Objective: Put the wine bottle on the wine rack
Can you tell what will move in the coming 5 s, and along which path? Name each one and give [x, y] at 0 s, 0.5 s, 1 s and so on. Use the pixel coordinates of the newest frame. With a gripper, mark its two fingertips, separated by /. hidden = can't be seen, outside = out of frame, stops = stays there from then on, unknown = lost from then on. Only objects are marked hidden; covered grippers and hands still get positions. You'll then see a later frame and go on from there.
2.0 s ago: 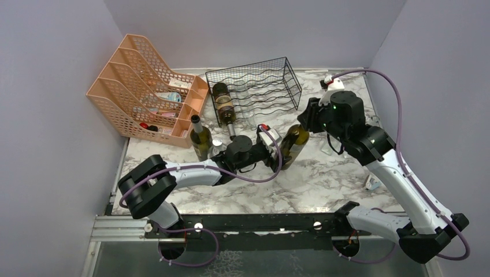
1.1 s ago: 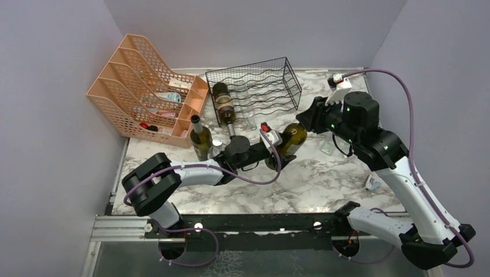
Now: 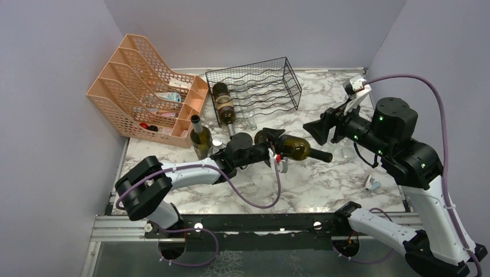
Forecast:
green wine bottle with white label: [289, 146] [285, 136] [278, 127] [277, 125] [279, 122] [287, 113] [288, 117] [281, 126] [275, 127] [272, 125] [271, 117]
robot's left gripper: [286, 131]/[287, 150] [285, 114]/[281, 130] [283, 109]/[278, 124] [282, 110]/[277, 124] [281, 109]/[275, 123] [285, 103]/[280, 119] [258, 81]/[274, 102] [219, 86]/[245, 95] [211, 95]/[237, 104] stops
robot's right gripper: [304, 124]/[319, 115] [303, 150]/[315, 142] [296, 154]/[306, 148] [291, 156]/[298, 152] [292, 155]/[297, 152] [300, 144]/[306, 142] [298, 150]/[305, 148] [291, 156]/[297, 154] [284, 154]/[289, 152] [282, 152]/[287, 151] [276, 144]/[282, 143]

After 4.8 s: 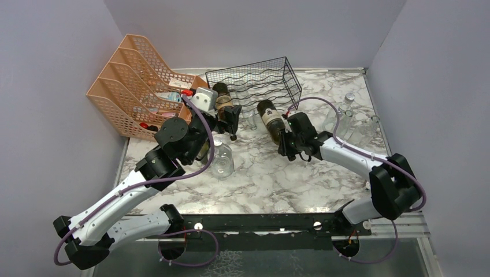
green wine bottle with white label: [272, 122] [269, 110] [263, 100] stops
slim clear glass bottle: [336, 134] [336, 134] [336, 134] [336, 134] [336, 134] [336, 134] [336, 134] [336, 134] [336, 134] [328, 136] [313, 141]
robot's left gripper: [214, 95]/[241, 105] [212, 95]/[239, 106] [210, 96]/[237, 109] [210, 98]/[236, 111] [211, 98]/[238, 111] [212, 99]/[239, 112] [223, 107]/[246, 124] [237, 115]/[257, 134] [248, 121]/[265, 141] [259, 121]/[275, 139] [275, 122]/[291, 140]
robot's right gripper: [280, 150]/[286, 149] [273, 137]/[279, 136] [266, 126]/[272, 125] [267, 121]/[273, 120] [266, 117]/[275, 114] [266, 105]/[280, 101] [301, 103]/[318, 101] [337, 104]/[357, 107] [343, 116]/[353, 118] [339, 115]/[346, 117] [319, 122]/[326, 123]

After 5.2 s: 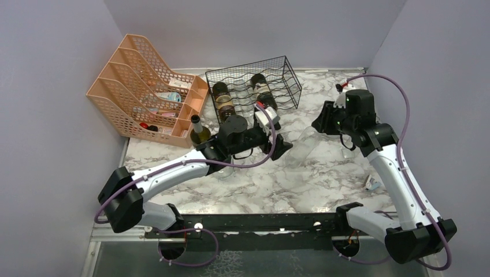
slim clear glass bottle: [305, 143] [299, 142] [295, 140] [293, 136] [294, 130] [294, 122] [292, 118] [293, 122] [295, 123] [301, 118] [302, 124]
robot's left gripper: [279, 126]/[293, 145] [283, 135]/[292, 156] [287, 137]/[293, 155] [289, 138]/[294, 151] [286, 129]/[290, 144] [287, 110]/[287, 123] [292, 108]/[291, 119] [293, 112]/[291, 123] [293, 112]/[290, 124] [287, 99]/[289, 121] [259, 82]/[279, 101]
robot's right gripper: [314, 124]/[320, 124] [308, 123]/[313, 122] [305, 124]/[310, 122] [305, 122]/[310, 120] [305, 129]/[317, 125] [306, 130]/[319, 124] [300, 132]/[314, 127] [296, 136]/[309, 131] [295, 136]/[306, 131] [301, 126]/[314, 124] [301, 135]/[314, 134]

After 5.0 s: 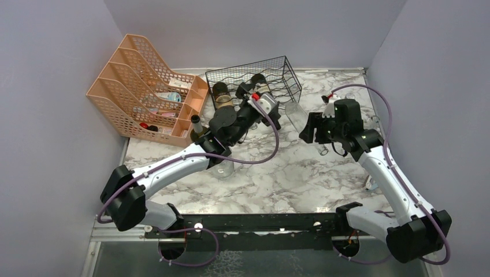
slim clear glass bottle: [302, 124] [298, 121] [294, 117] [291, 112] [287, 104] [285, 97] [283, 92] stops
robot's left gripper: [258, 82]/[279, 101] [242, 92]/[266, 106] [223, 92]/[249, 107] [224, 92]/[250, 108] [228, 94]/[253, 110] [228, 95]/[253, 111] [226, 97]/[250, 113] [225, 97]/[250, 113] stops
robot's right gripper: [301, 135]/[314, 134] [293, 131]/[306, 132] [290, 127]/[302, 128] [286, 121]/[298, 121] [280, 113]/[292, 112] [279, 106]/[291, 105] [277, 101]/[289, 100] [277, 99]/[290, 97] [278, 96]/[293, 93] [287, 107]/[299, 105] [291, 113]/[295, 112]

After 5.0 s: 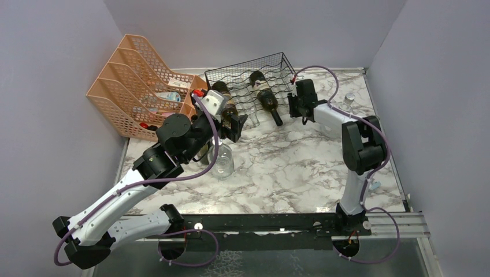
green wine bottle with white label: [264, 95] [264, 95] [264, 95] [264, 95] [265, 96] [270, 102] [275, 106] stops
slim clear glass bottle: [283, 90] [283, 90] [283, 90] [283, 90] [284, 91] [289, 99] [296, 105] stops
black wire wine rack: [253, 87] [253, 87] [253, 87] [253, 87] [254, 88] [259, 92] [265, 96] stops
slim clear glass bottle: [246, 100] [246, 100] [246, 100] [246, 100] [246, 101] [250, 104] [254, 108] stops
robot's right gripper: [291, 112]/[295, 111] [290, 108]/[295, 107] [292, 85]/[305, 84] [292, 76]/[300, 76] [298, 82]/[299, 82] [305, 95]/[306, 95] [310, 100]/[317, 98] [321, 85]/[334, 84] [348, 85]/[364, 88] [344, 93]/[358, 96] [345, 99]/[351, 101]

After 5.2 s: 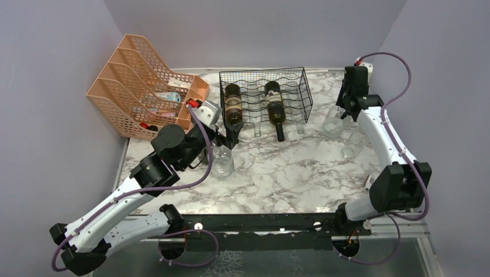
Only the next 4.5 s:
round clear bottle with cap: [336, 120] [327, 142] [300, 148] [272, 153] [255, 161] [257, 159] [259, 157] [255, 157] [252, 155] [251, 155]
robot's right gripper: [344, 101]/[352, 103] [333, 122]/[341, 123] [299, 140]/[306, 139] [266, 136]/[273, 134] [265, 156]/[271, 153] [272, 184]/[279, 181] [281, 197]/[287, 193] [272, 194]/[278, 190] [265, 190]/[274, 185] [260, 185]/[269, 181]

